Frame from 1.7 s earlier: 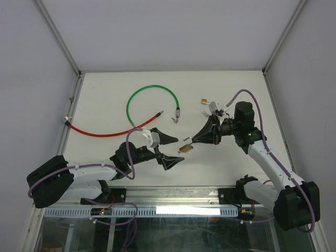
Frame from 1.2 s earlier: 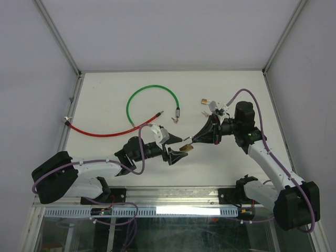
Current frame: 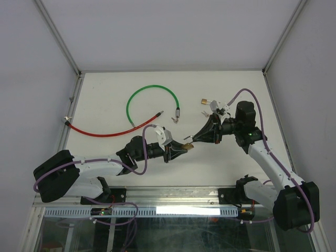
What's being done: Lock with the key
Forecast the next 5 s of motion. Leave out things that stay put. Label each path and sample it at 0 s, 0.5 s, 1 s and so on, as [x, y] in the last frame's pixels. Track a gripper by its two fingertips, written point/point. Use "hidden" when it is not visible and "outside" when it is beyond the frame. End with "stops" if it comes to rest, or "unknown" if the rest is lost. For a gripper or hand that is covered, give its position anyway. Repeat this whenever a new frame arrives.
large brass padlock: [187, 145] [187, 145] [182, 143] [182, 148] [185, 148] [187, 151] [189, 153] [189, 155] stops
robot's left gripper: [186, 147]/[187, 149] [185, 148]/[186, 150] [179, 145]/[180, 147] [180, 152]/[181, 153] [182, 151]/[183, 153] [184, 155]/[184, 156] [187, 158]/[187, 159] [187, 160]/[187, 161] [186, 161]/[186, 162] [184, 161]/[184, 162] [184, 157]/[184, 159]
robot's right gripper: [193, 139]/[193, 138] [193, 141]/[193, 139] [195, 146]/[193, 135] [197, 150]/[196, 130] [200, 157]/[198, 136] [201, 160]/[198, 138] [201, 160]/[197, 139] [198, 162]/[194, 145] [196, 156]/[195, 149] [194, 156]/[194, 154] [192, 156]/[192, 154]

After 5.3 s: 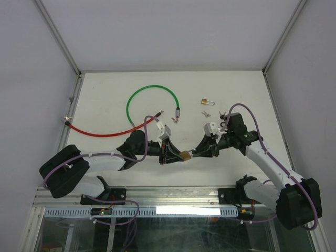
large brass padlock: [186, 155] [185, 154] [185, 153] [184, 154] [184, 153] [183, 153] [183, 153] [184, 153] [185, 151] [185, 148] [186, 148]
robot's left gripper: [184, 156]/[184, 158] [182, 154]/[183, 156] [182, 155]/[182, 157] [181, 155]/[181, 157] [180, 154]/[181, 156] [180, 154]/[181, 156] [180, 154]/[181, 156] [179, 144]/[182, 157] [176, 143]/[180, 157] [184, 151]/[187, 161] [184, 147]/[187, 156]
robot's right gripper: [192, 156]/[192, 153] [192, 155]/[191, 151] [192, 153]/[191, 150] [192, 150]/[191, 148] [191, 150]/[191, 148] [191, 150]/[191, 149] [192, 150]/[192, 149] [192, 149]/[192, 149] [193, 146]/[193, 145] [194, 142]/[194, 142] [194, 142]/[194, 142]

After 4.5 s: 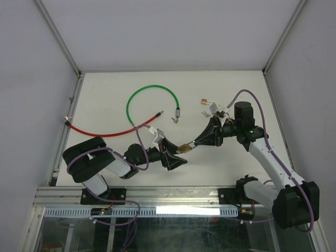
large brass padlock: [185, 148] [186, 148] [186, 149] [187, 151] [182, 156] [177, 161] [174, 163] [172, 163] [173, 161] [176, 158] [181, 154]
robot's left gripper: [184, 151]/[187, 160] [184, 147]/[187, 156] [185, 146]/[187, 155] [187, 151]/[188, 152] [183, 153]/[183, 156] [175, 161]/[176, 163] [172, 164]/[172, 166] [170, 163]/[170, 165] [169, 163]/[170, 165] [169, 156]/[172, 164] [163, 141]/[172, 157]
robot's right gripper: [194, 142]/[194, 142] [194, 142]/[194, 142] [194, 143]/[194, 143] [194, 143]/[194, 143] [191, 149]/[191, 149] [181, 158]/[181, 158] [178, 162]/[178, 162] [173, 161]/[173, 161] [169, 163]/[169, 163] [171, 162]/[171, 161] [183, 152]/[183, 152]

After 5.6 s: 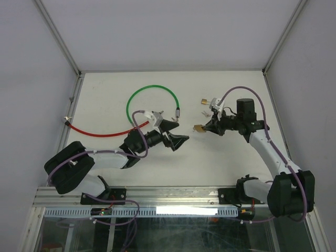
large brass padlock: [200, 128] [209, 127] [213, 127] [216, 127] [218, 129] [221, 131] stops
robot's left gripper: [179, 124]/[189, 136] [187, 116]/[201, 126] [186, 118]/[200, 129] stops
robot's right gripper: [204, 127]/[204, 127] [212, 125]/[213, 125] [216, 125]/[216, 125] [217, 124]/[218, 124] [216, 125]/[217, 124] [216, 126]/[217, 125] [217, 124]/[220, 122] [217, 128]/[220, 126] [217, 128]/[220, 126] stops

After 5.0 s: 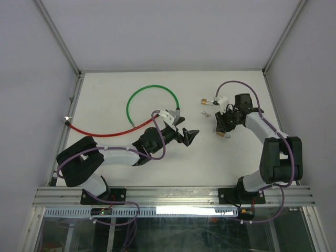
robot's left gripper: [185, 119]/[199, 130] [185, 118]/[199, 130] [185, 118]/[199, 130] [185, 119]/[198, 130] [185, 119]/[198, 130] [185, 119]/[198, 130] [174, 110]/[188, 118] [154, 99]/[169, 98] [129, 110]/[143, 105] [126, 117]/[135, 113] [121, 114]/[131, 110]
robot's right gripper: [217, 130]/[219, 128] [217, 130]/[219, 128] [217, 130]/[219, 128] [215, 130]/[217, 128] [214, 133]/[215, 131] [209, 134]/[211, 132] [206, 123]/[208, 120] stops

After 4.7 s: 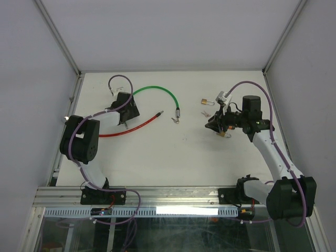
green cable lock: [151, 103] [151, 102] [151, 101] [152, 100] [160, 105] [167, 115] [167, 115] [167, 115] [165, 120] [170, 123] [174, 125]
robot's left gripper: [125, 117]/[135, 113] [119, 115]/[129, 111] [125, 118]/[127, 117] [126, 112]/[127, 112] [135, 121]/[136, 121] [144, 137]/[144, 137] [140, 139]/[152, 136] [144, 137]/[153, 138] [149, 139]/[157, 141] [154, 123]/[163, 132] [165, 98]/[176, 114]
robot's right gripper: [205, 125]/[208, 121] [205, 125]/[208, 121] [206, 125]/[208, 121] [205, 126]/[207, 121] [202, 128]/[204, 125] [202, 128]/[205, 125] [194, 118]/[199, 114] [194, 122]/[199, 119] [196, 121]/[197, 121] [203, 108]/[204, 107] [204, 104]/[205, 102]

